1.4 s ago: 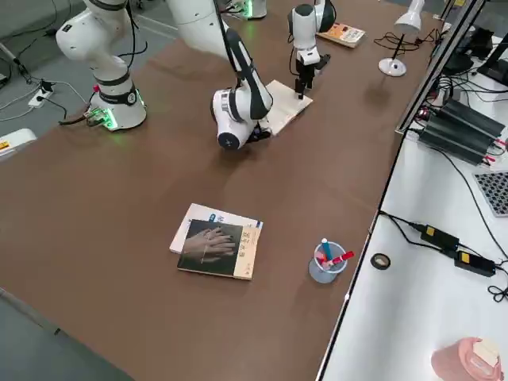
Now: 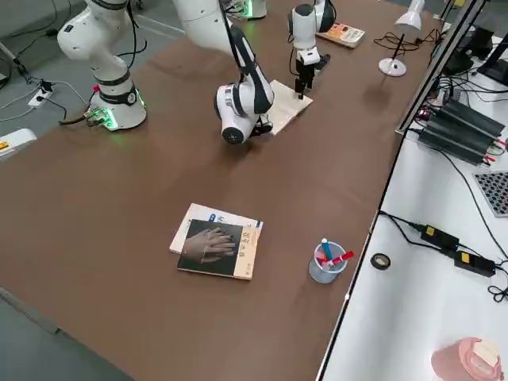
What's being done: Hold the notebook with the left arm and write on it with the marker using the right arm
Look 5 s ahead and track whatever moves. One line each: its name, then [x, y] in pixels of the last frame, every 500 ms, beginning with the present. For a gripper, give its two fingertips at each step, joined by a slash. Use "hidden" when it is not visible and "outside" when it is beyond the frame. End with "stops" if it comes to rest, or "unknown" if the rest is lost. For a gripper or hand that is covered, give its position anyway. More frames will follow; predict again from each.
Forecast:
white marker pen: hidden hidden hidden hidden hidden hidden hidden hidden [247, 149] [248, 162] [247, 170]
left gripper: [247, 114]/[251, 110] [247, 114]/[251, 110] [248, 113]/[252, 109] [248, 113]/[252, 109] [248, 114]/[252, 110] [247, 118]/[251, 114] [243, 132]/[247, 128] [239, 146]/[243, 142] [237, 159]/[241, 155] [238, 170]/[242, 166] [237, 175]/[241, 171]
right gripper: [300, 99]/[302, 97] [300, 99]/[302, 97] [300, 99]/[302, 97] [300, 99]/[302, 97] [300, 99]/[302, 97] [300, 99]/[303, 97] [301, 99]/[304, 96] [303, 98]/[305, 96] [308, 92]/[310, 90] [320, 78]/[322, 75] [330, 58]/[332, 56]

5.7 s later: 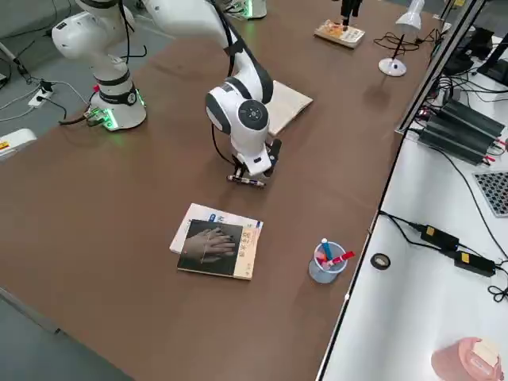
left gripper: [237, 183]/[240, 179] [235, 180]/[242, 173] [254, 166]/[264, 155] [269, 138]/[282, 124] [274, 94]/[288, 80] [279, 51]/[294, 36] [280, 48]/[297, 33] stops
right gripper: [344, 30]/[347, 28] [348, 9]/[351, 7] outside outside outside outside outside outside outside outside outside

